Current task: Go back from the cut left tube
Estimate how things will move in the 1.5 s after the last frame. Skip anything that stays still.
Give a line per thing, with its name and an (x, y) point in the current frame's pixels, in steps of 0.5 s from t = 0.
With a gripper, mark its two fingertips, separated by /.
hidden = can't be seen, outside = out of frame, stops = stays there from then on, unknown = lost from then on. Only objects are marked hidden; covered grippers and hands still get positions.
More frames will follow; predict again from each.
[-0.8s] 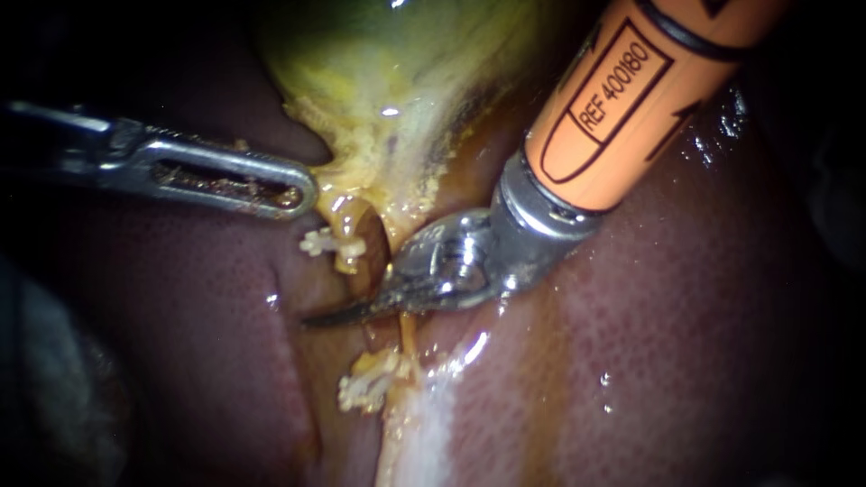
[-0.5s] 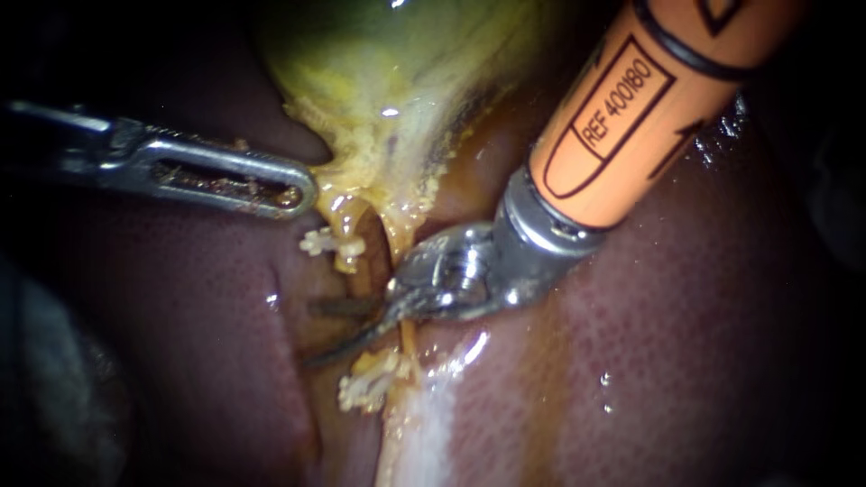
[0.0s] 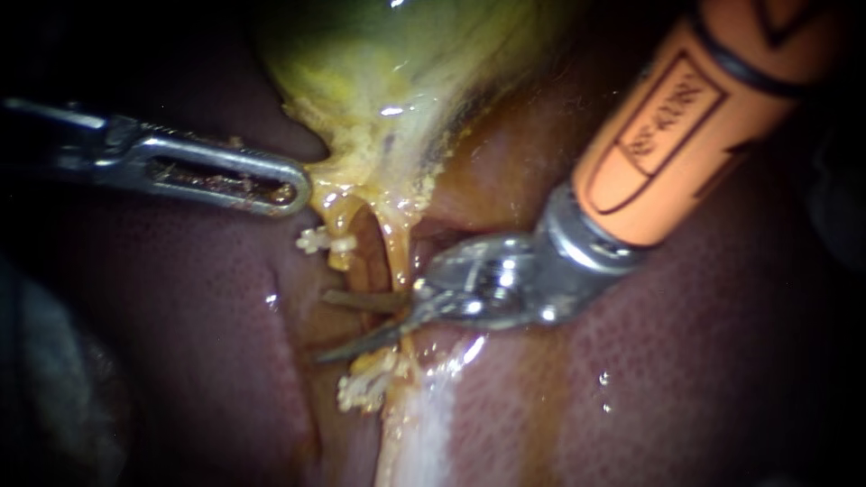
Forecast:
left gripper: (310, 189)/(304, 198) (307, 188)/(302, 196) (310, 189)/(304, 198) (345, 211)/(340, 221)
right gripper (scissors): (322, 296)/(314, 360) (502, 256)/(494, 341) (579, 234)/(574, 317) (582, 235)/(574, 318)

